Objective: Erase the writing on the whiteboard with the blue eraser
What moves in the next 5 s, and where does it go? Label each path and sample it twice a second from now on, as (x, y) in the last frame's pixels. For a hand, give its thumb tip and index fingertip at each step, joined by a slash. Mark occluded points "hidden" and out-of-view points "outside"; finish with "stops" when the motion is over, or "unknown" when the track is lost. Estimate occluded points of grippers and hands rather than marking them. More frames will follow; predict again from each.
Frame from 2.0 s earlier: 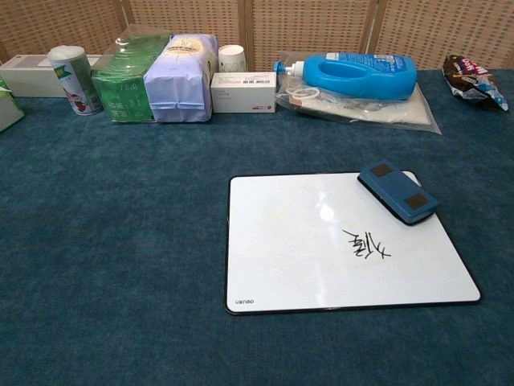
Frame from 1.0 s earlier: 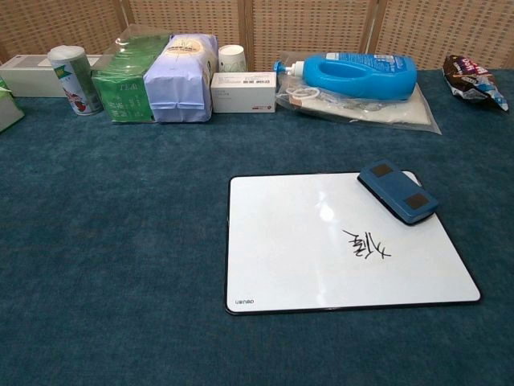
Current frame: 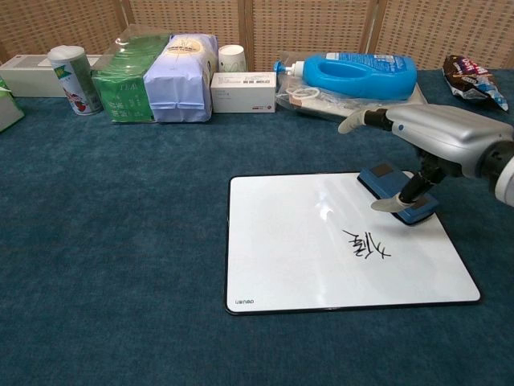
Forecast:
silver robot hand: (373, 206)/(340, 130) (386, 208)/(354, 136) (409, 210)/(378, 137) (429, 203)/(396, 132) (427, 207)/(394, 134) (430, 206)/(396, 134) (432, 200)/(401, 140) (419, 202)/(396, 160) (416, 203)/(395, 165) (417, 204)/(398, 169) (418, 204)/(399, 171)

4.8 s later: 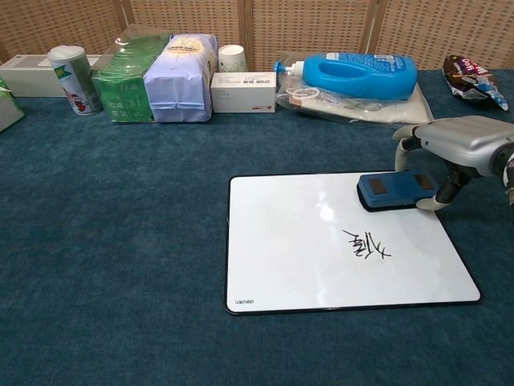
blue eraser: (398, 191) (398, 191) (400, 192) (394, 192) (357, 193) (338, 223) (326, 246) (346, 238) (351, 229) (339, 243) (368, 233)
silver robot hand: (418, 204)/(399, 171) (419, 203)/(399, 170) (422, 205)/(405, 173) (418, 204)/(400, 171) (381, 209)/(364, 174) (364, 237)/(343, 200) (353, 258)/(330, 220) (372, 250)/(349, 212) (377, 242)/(354, 204) (365, 255)/(342, 217) (394, 244)/(370, 208)

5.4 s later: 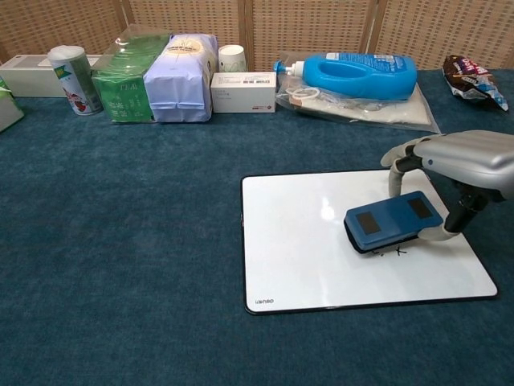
blue eraser: (393, 222) (376, 250) (395, 226) (377, 222) (377, 222) (392, 223) (393, 233) (388, 240) (383, 241) (374, 246) (390, 239)
silver robot hand: (419, 234)/(394, 197) (404, 261)/(377, 223) (421, 239)/(397, 202) (403, 234)/(380, 198) (401, 235)/(380, 199) (417, 236)/(395, 199) (419, 245)/(396, 207) (415, 253)/(389, 215) (411, 254)/(385, 216) (402, 258)/(378, 221) (417, 252)/(394, 215)

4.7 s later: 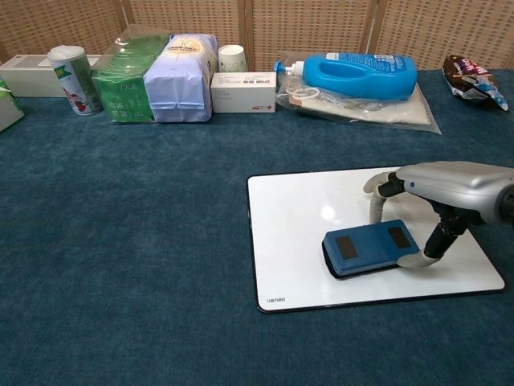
blue eraser: (371, 249) (402, 233) (393, 240) (389, 236) (393, 206) (383, 210) (397, 235) (392, 235) (372, 218) (385, 229) (393, 236)
black-framed whiteboard: (365, 239) (365, 239) (365, 239) (371, 234) (373, 232) (373, 232) (377, 238) stops
silver robot hand: (399, 261)/(375, 224) (430, 246)/(406, 209) (420, 253)/(397, 215) (415, 249)/(393, 213) (418, 218)/(399, 184) (408, 222)/(389, 189) (424, 248)/(401, 211) (419, 248)/(395, 212) (397, 229)/(375, 195) (411, 241)/(388, 206) (420, 248)/(396, 212)

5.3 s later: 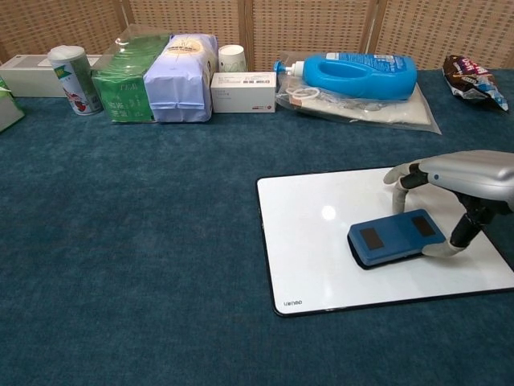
blue eraser: (396, 239) (369, 203) (382, 184) (388, 228) (400, 248) (408, 251) (404, 239) (408, 242) (414, 242) (406, 205) (405, 191)
silver robot hand: (423, 250)/(398, 214) (395, 213)/(373, 181) (407, 196)/(385, 162) (415, 239)/(390, 205) (429, 260)/(400, 222) (437, 263)/(408, 225) (432, 250)/(405, 215) (437, 253)/(407, 218) (443, 252)/(413, 217) (432, 215)/(407, 182) (431, 202)/(406, 168)

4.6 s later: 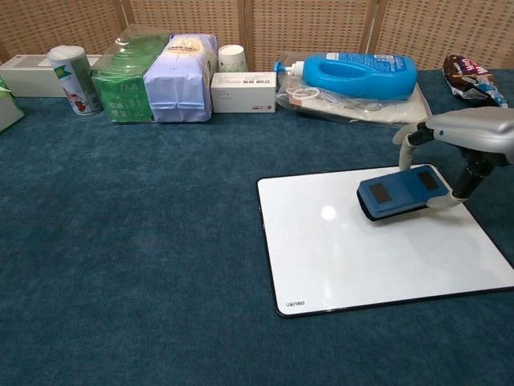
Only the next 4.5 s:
blue eraser: (402, 193) (405, 191) (419, 180) (467, 151) (483, 150) (473, 162) (441, 147) (429, 144) stops
silver robot hand: (428, 203)/(404, 170) (431, 202)/(406, 167) (445, 194)/(420, 156) (491, 166)/(473, 129) (505, 165)/(491, 130) (496, 175)/(480, 142) (508, 152)/(479, 79) outside outside outside

